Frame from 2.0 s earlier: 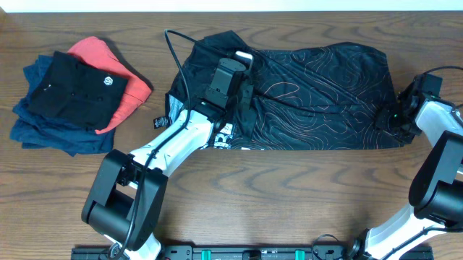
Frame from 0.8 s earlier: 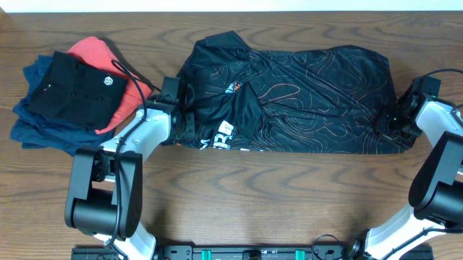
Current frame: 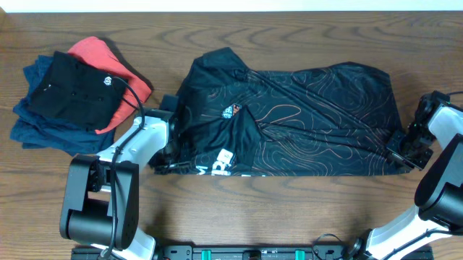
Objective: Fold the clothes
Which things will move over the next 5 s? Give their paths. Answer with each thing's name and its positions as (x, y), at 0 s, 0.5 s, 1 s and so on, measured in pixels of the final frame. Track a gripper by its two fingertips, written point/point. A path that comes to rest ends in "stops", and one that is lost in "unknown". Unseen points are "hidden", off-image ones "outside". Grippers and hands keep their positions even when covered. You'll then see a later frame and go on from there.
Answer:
robot's left gripper: (168, 169)/(181, 168) (159, 162)/(184, 158) (172, 94)/(200, 91) (189, 66)/(212, 61) (198, 72)/(219, 65) (204, 65)/(224, 60) (206, 66)/(222, 61) (213, 67)/(214, 67) (209, 69)/(222, 65) (211, 69)/(224, 62) (206, 69)/(217, 58)
robot's right gripper: (392, 165)/(398, 169) (395, 159)/(403, 164) (394, 94)/(415, 106) (392, 95)/(412, 106) (390, 99)/(409, 110) (391, 100)/(409, 110) (391, 100)/(409, 110) (391, 100)/(409, 110) (394, 102)/(414, 112) stops

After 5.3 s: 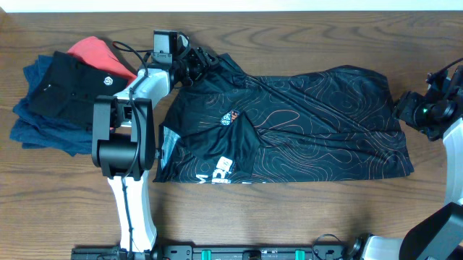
black patterned jersey: (282, 126) (282, 126) (282, 126) (282, 126) (283, 127) (284, 129) (284, 130) (284, 130) (283, 133) (282, 141) (282, 145)
robot's left gripper: (207, 70)/(218, 58) (213, 69)/(226, 58) (209, 65)/(223, 54) (214, 61)/(218, 58) (217, 79)/(217, 78) (212, 82)/(212, 82) (209, 89)/(210, 89) (206, 89)/(207, 89) (208, 83)/(209, 83) (203, 116)/(204, 116) (199, 139)/(199, 139)
robot's right gripper: (394, 106)/(413, 117) (393, 107)/(413, 117) (393, 107)/(413, 117) (393, 107)/(413, 117) (397, 94)/(419, 104) (370, 71)/(394, 77) (362, 72)/(384, 77) (371, 76)/(371, 76) (393, 72)/(393, 72) (405, 111)/(405, 111) (408, 137)/(408, 137)

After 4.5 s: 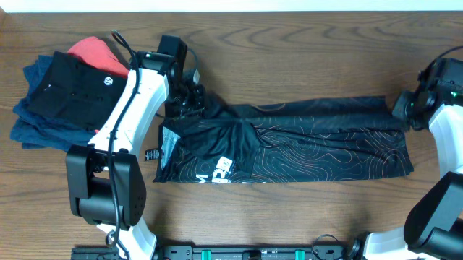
robot's left gripper: (202, 118)/(203, 118) (199, 140)/(199, 140) (198, 144)/(199, 144) (197, 160)/(203, 159) (184, 157)/(203, 154) (187, 132)/(209, 129) (196, 132)/(208, 130) (185, 157)/(186, 157) (172, 158)/(189, 155) (189, 124)/(209, 122) (195, 128)/(208, 127)
robot's right gripper: (406, 113)/(406, 113) (409, 138)/(409, 138) (411, 140)/(411, 140) (415, 145)/(417, 146) (417, 146)/(419, 146) (406, 142)/(409, 144) (406, 142)/(408, 143) (404, 144)/(407, 145) stops

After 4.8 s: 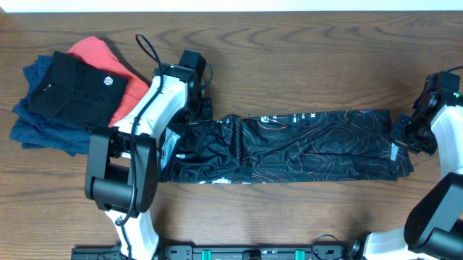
black patterned jersey: (283, 148) (283, 148) (283, 148) (280, 149) (279, 150) (279, 152) (279, 152) (279, 152) (277, 153) (276, 155) (275, 157)
robot's left gripper: (194, 125)/(207, 124) (202, 130)/(214, 130) (204, 134)/(206, 134) (176, 143)/(177, 143) (175, 163)/(175, 163) (173, 160)/(175, 159) (173, 160)/(175, 159) (173, 160)/(175, 159) (173, 160)/(175, 159) (173, 159)/(175, 159) (171, 164)/(174, 163)
robot's right gripper: (401, 145)/(404, 147) (401, 145)/(404, 147) (401, 145)/(405, 147) (401, 145)/(405, 147) (401, 143)/(405, 145) (386, 136)/(391, 139) (376, 130)/(381, 133) (377, 130)/(377, 130) (387, 97)/(387, 97) (399, 131)/(399, 131) (404, 150)/(404, 150)

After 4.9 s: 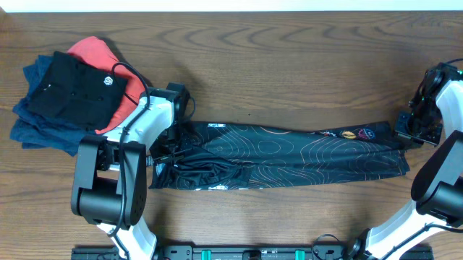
black patterned jersey: (275, 157) (276, 157) (276, 157) (277, 157) (279, 157) (291, 154) (293, 154) (289, 154) stops
robot's left gripper: (172, 163)/(174, 162) (169, 167)/(174, 166) (164, 161)/(175, 158) (166, 157)/(179, 153) (167, 155)/(179, 152) stops
robot's right gripper: (404, 148)/(404, 148) (405, 153)/(412, 155) (398, 153)/(411, 158) (385, 154)/(405, 162) (392, 154)/(392, 154) (420, 132)/(420, 132) (361, 130)/(361, 130) (327, 138)/(337, 134) (333, 134)/(344, 131) (324, 129)/(336, 127) (316, 153)/(326, 152)

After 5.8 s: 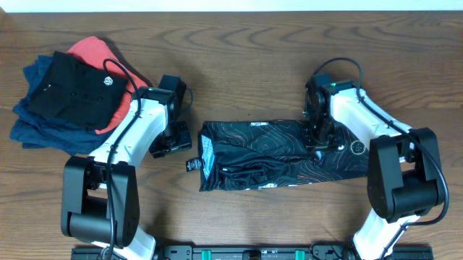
black patterned jersey: (288, 153) (288, 153) (288, 153) (288, 153) (288, 153) (288, 153) (285, 153) (264, 151) (243, 149) (246, 154) (258, 160)
robot's left gripper: (165, 154)/(182, 149) (165, 154)/(182, 149) (165, 154)/(182, 149) (163, 154)/(184, 149) (175, 156)/(203, 151) (204, 158)/(229, 151) (222, 165)/(240, 162) (203, 155)/(203, 155) (164, 128)/(165, 128) (235, 134)/(235, 134) (266, 145)/(267, 146)
robot's right gripper: (310, 153)/(321, 153) (325, 162)/(325, 162) (315, 167)/(315, 167) (314, 162)/(320, 161) (330, 122)/(360, 124) (329, 123)/(359, 125) (329, 123)/(359, 125) (330, 121)/(360, 123) (329, 123)/(357, 124) (328, 126)/(355, 127) (328, 127)/(355, 128)

